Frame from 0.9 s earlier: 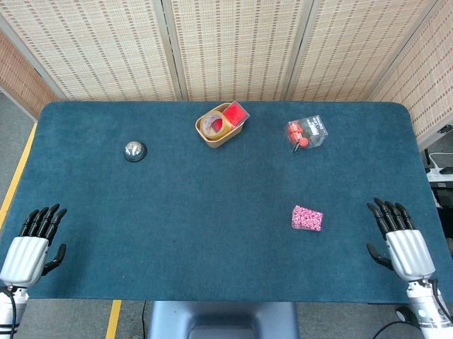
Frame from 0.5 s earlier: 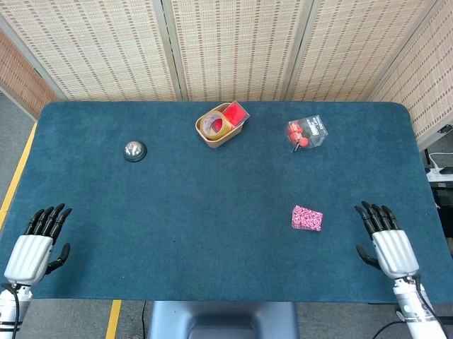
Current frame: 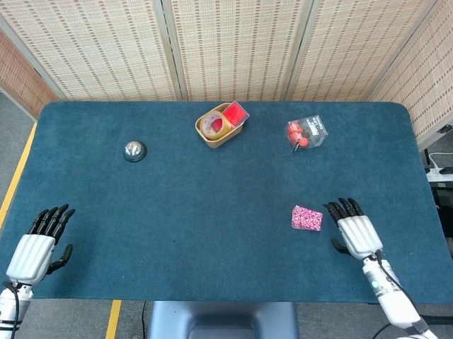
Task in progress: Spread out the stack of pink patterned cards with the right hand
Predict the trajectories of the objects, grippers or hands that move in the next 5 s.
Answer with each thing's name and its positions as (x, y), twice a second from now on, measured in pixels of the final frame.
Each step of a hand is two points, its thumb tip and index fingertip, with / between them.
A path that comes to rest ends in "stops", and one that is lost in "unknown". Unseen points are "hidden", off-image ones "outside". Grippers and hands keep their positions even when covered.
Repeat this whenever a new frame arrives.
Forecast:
pink patterned card with white corner: (307, 218) (307, 218) (307, 218) (307, 218) (307, 218) (307, 219) (306, 218) (305, 218) (295, 224) (286, 239) (280, 248)
right robot hand: (333, 239)/(324, 205) (319, 235)/(311, 202) (313, 232)/(306, 201) (310, 232)/(303, 203) (308, 231)/(301, 204) (308, 230)/(302, 204) (307, 229)/(302, 202) (306, 229)/(300, 202) (298, 236)/(288, 209) (289, 249)/(276, 222) (292, 249)/(277, 221)

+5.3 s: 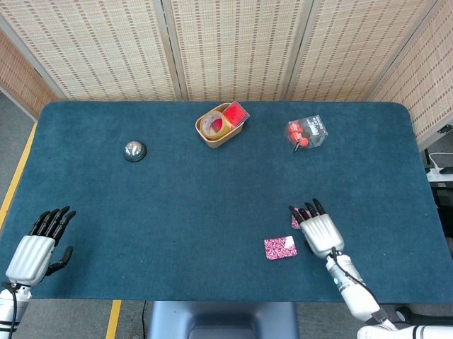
pink patterned card: (306, 220) (306, 220) (306, 220) (307, 220) (307, 221) (306, 221) (301, 219) (284, 220) (270, 221) stops
right robot hand: (305, 237)/(290, 207) (313, 232)/(302, 201) (310, 232)/(300, 204) (310, 232)/(300, 206) (310, 232)/(301, 207) (310, 231)/(300, 206) (305, 230)/(295, 205) (289, 231)/(278, 206) (275, 232)/(263, 205) (277, 232)/(264, 199) (336, 244)/(332, 206)

